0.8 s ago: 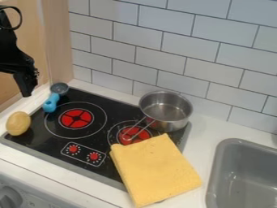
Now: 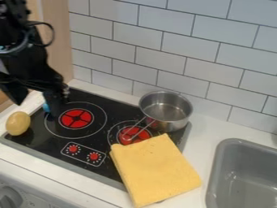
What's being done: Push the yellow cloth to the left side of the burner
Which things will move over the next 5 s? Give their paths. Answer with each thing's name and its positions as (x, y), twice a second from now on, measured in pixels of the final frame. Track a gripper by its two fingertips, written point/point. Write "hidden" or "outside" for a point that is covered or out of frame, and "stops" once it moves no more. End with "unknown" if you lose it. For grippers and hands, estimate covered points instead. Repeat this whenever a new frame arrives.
yellow cloth: (155, 169) (155, 169) (155, 169) (155, 169) (155, 169) (155, 169) (145, 170) (133, 168) (119, 163) (104, 154) (100, 144)
black robot gripper: (19, 105)/(55, 116) (78, 126)/(112, 140) (119, 140)/(151, 158) (133, 144)/(162, 165) (140, 152)/(168, 173) (141, 156)/(168, 178) (131, 154)/(158, 175) (118, 150)/(145, 171) (105, 145)/(133, 165) (91, 138)/(119, 156) (89, 129)/(116, 145)

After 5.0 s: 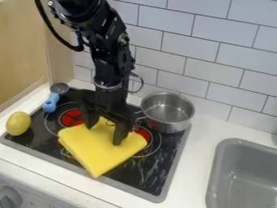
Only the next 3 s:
yellow cloth: (100, 144) (97, 132) (92, 125) (88, 117) (84, 112) (82, 110) (81, 109)
black robot gripper: (89, 129)/(116, 145) (85, 119)/(112, 134) (81, 113)/(107, 126) (76, 106)/(102, 119) (72, 102)/(98, 113) (70, 99)/(96, 111) (71, 96)/(97, 107)

